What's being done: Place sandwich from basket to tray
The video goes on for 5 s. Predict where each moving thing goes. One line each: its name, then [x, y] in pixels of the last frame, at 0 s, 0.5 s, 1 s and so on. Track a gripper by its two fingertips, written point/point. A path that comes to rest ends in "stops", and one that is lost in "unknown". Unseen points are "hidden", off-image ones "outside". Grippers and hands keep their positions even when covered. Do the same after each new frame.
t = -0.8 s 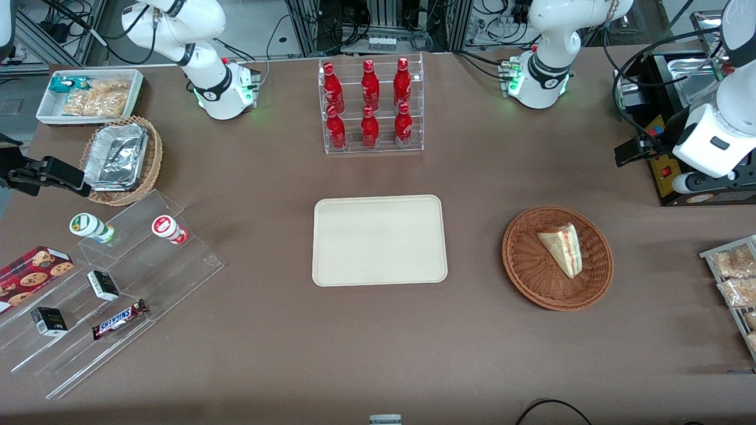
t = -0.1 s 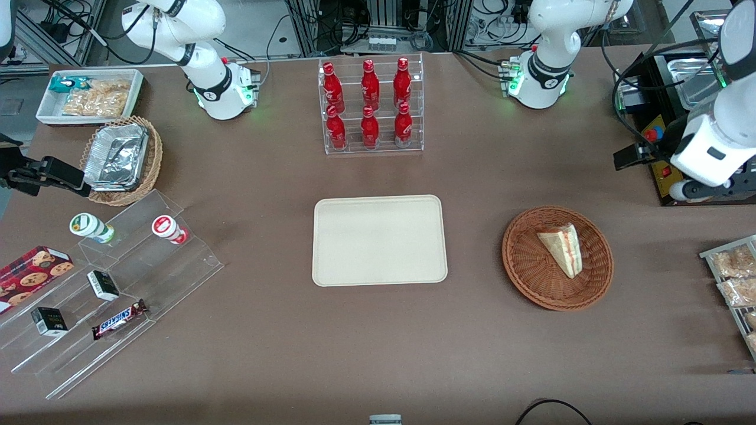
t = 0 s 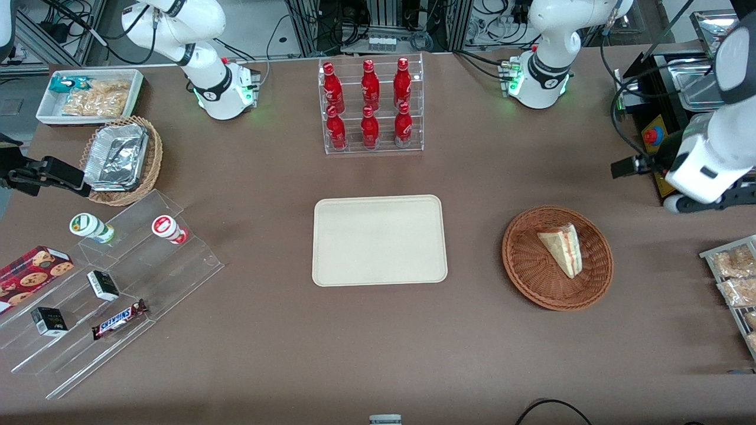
triangular sandwich: [563, 249] [563, 249] [563, 249] [563, 249] [563, 249] [563, 250] [565, 249] [547, 243] [458, 229] [408, 227] [378, 227]
gripper: [615, 173]/[659, 165] [593, 220]/[629, 210] [574, 235]/[605, 222] [557, 243]/[584, 227] [553, 246]/[580, 229] [553, 245]/[570, 234] [559, 242]/[565, 238] [547, 230]/[554, 227] [449, 211]/[456, 209] [399, 211]/[407, 210] [372, 210]/[380, 209]

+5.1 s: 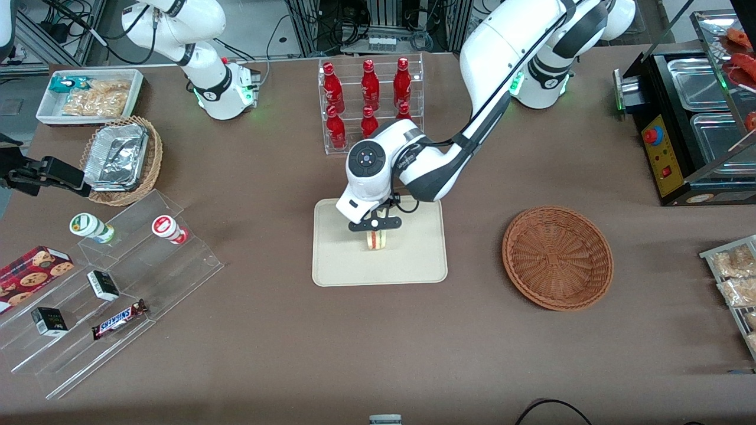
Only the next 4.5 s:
gripper: [371, 210]/[379, 210] [369, 217]/[384, 215] [375, 221]/[408, 216] [480, 192]/[523, 190] [584, 173]/[632, 164] [615, 157]/[663, 144] [606, 148]/[653, 136] [604, 147]/[652, 136] [600, 157]/[646, 147] [598, 165]/[644, 156]

